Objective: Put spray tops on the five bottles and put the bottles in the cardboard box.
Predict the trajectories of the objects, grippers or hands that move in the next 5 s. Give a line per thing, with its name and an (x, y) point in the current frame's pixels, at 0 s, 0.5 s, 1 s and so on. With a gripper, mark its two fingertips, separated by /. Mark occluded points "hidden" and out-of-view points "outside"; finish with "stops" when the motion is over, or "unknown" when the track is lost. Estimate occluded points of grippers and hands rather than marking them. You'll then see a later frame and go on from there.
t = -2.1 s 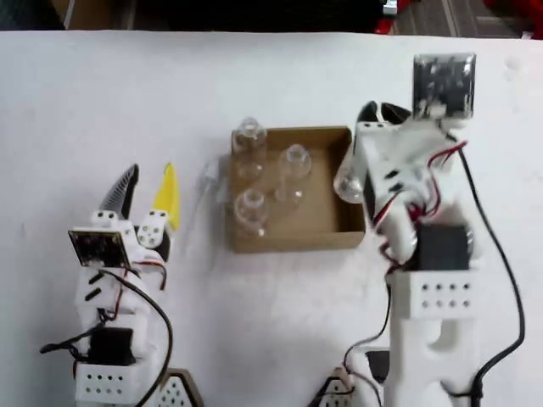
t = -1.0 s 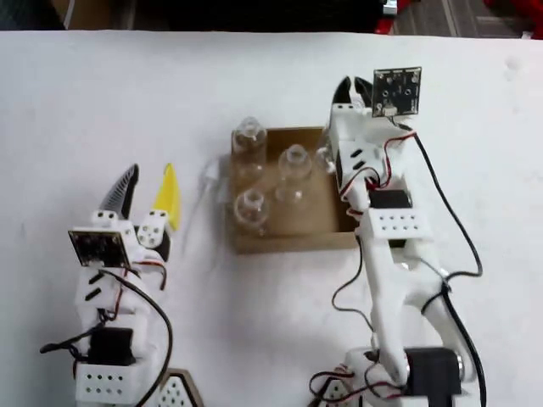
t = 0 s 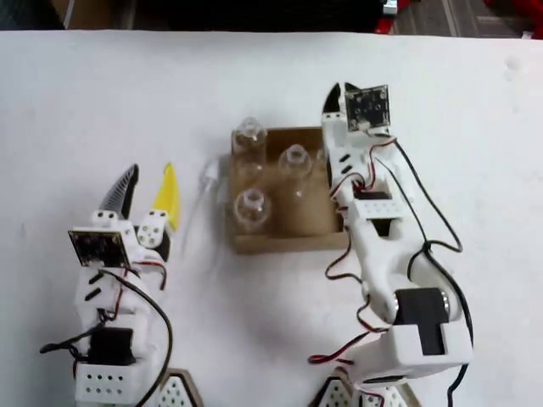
right gripper: (339, 82)/(346, 82) (333, 83)/(341, 83) (329, 86)/(337, 85) (328, 90)/(343, 87) (352, 91)/(380, 87) (411, 94)/(444, 93) (412, 150)/(449, 146) (402, 195)/(440, 188) (398, 204)/(434, 198) (394, 213)/(428, 207) (393, 216)/(426, 210)

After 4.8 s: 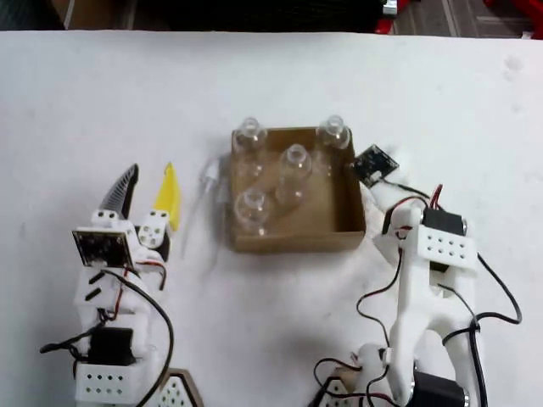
right gripper: (392, 219)/(424, 212) (395, 212)/(427, 207) (399, 204)/(431, 202) (400, 197)/(431, 196) (402, 192)/(426, 192) (412, 185)/(424, 186) (422, 169)/(434, 171) (426, 162)/(437, 162) (392, 155)/(401, 154) (345, 157)/(354, 155) (329, 152)/(338, 150)

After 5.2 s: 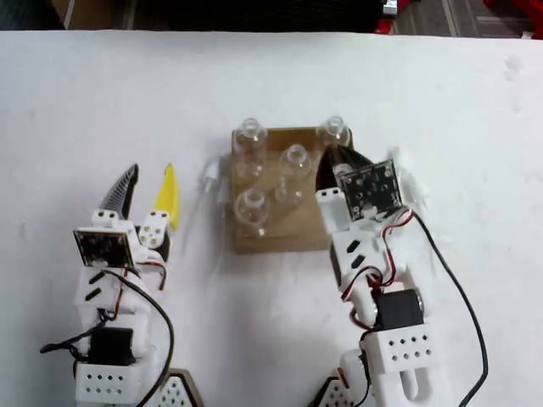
clear plastic bottle: (339, 197) (341, 203) (342, 206) stops
right gripper: (329, 146)/(339, 145) (334, 161)/(343, 159) (336, 168)/(346, 166) (337, 172)/(347, 170) (337, 173)/(353, 169) (337, 174)/(360, 167) (341, 172)/(376, 164) (365, 169)/(422, 166) (397, 183)/(453, 186) (414, 218)/(459, 223) (419, 217)/(463, 225)

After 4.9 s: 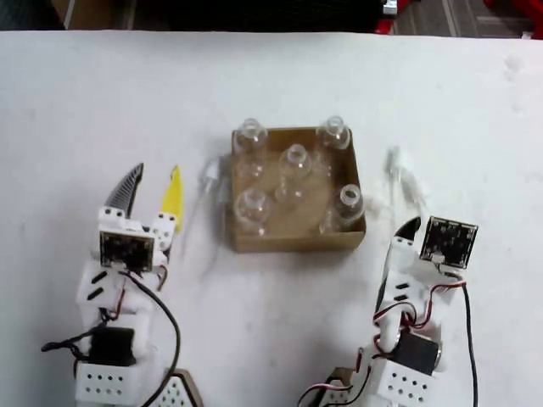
white spray top with tube: (202, 197) (202, 197) (202, 197) (202, 197) (202, 197) (198, 196) (192, 195) (187, 194) (183, 194) (179, 195) (176, 194)
left gripper: (143, 163)/(176, 165) (115, 159)/(154, 167) (127, 152)/(161, 165) (152, 160)/(183, 170) (182, 157)/(209, 164) (181, 158)/(206, 163) (172, 160)/(196, 164) (163, 162)/(187, 164) (161, 166)/(187, 164) (160, 170)/(188, 163) (159, 173)/(187, 163)

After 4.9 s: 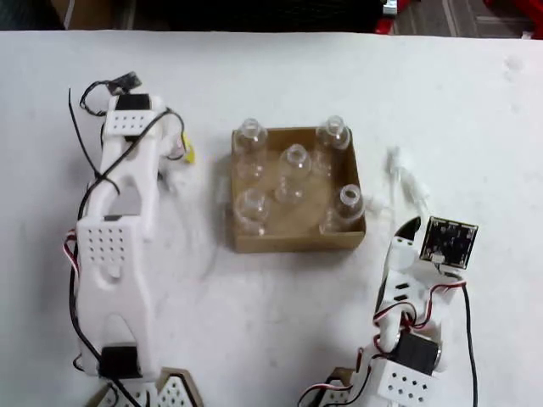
white spray top with tube: (176, 195) (172, 190) (169, 175) (180, 151) hidden hidden (176, 64) (238, 52) (249, 54) (249, 71) (252, 101)
left gripper: (160, 174)/(190, 163) (155, 170)/(175, 165) (151, 153)/(167, 150) (167, 128)/(185, 126) (165, 107)/(186, 104) (150, 77)/(173, 75) (168, 36)/(193, 38) (231, 21)/(256, 26) (242, 23)/(267, 28) (245, 43)/(266, 49) (250, 75)/(269, 80)

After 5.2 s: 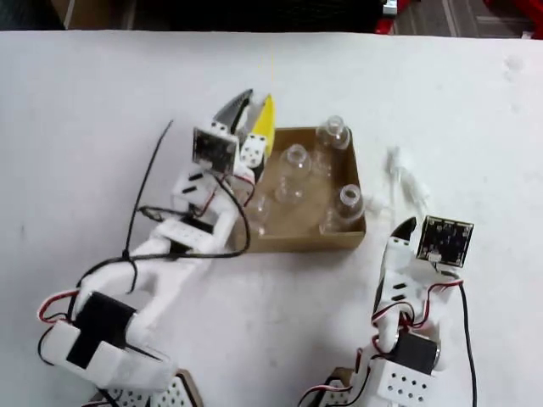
white spray top with tube: (254, 114) (251, 124) (253, 131) stops
left gripper: (252, 89)/(271, 93) (249, 97)/(267, 102) (251, 103)/(276, 109) (234, 88)/(254, 93) (156, 109)/(177, 108) (149, 161)/(168, 160) (157, 167)/(176, 168) (158, 168)/(178, 168) (163, 171)/(187, 171) (169, 174)/(195, 174) (182, 181)/(210, 181)

